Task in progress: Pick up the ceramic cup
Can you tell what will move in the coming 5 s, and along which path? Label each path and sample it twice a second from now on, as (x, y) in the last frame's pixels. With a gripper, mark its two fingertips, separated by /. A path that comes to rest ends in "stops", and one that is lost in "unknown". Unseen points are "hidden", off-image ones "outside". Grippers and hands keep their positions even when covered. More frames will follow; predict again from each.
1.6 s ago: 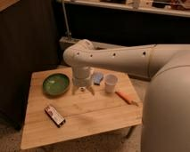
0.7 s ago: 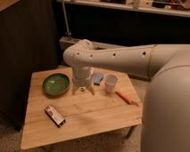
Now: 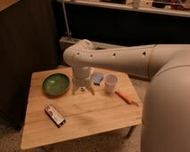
robot's right gripper: (74, 93)/(92, 93) (74, 93)/(92, 93) (77, 93)/(95, 94) (92, 91)/(110, 96) (99, 84)/(116, 89) (107, 76)/(122, 83) (108, 81)/(123, 87) (109, 79)/(123, 86) stops

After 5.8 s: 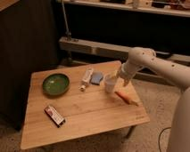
robot's right gripper: (107, 79)/(122, 84) (108, 79)/(122, 84) (110, 79)/(123, 85) (110, 80)/(123, 86) (110, 81)/(123, 87) (110, 81)/(123, 88) (109, 80)/(121, 86) (108, 79)/(120, 85) (108, 80)/(120, 86) (111, 84)/(117, 87) (113, 85)/(114, 85)

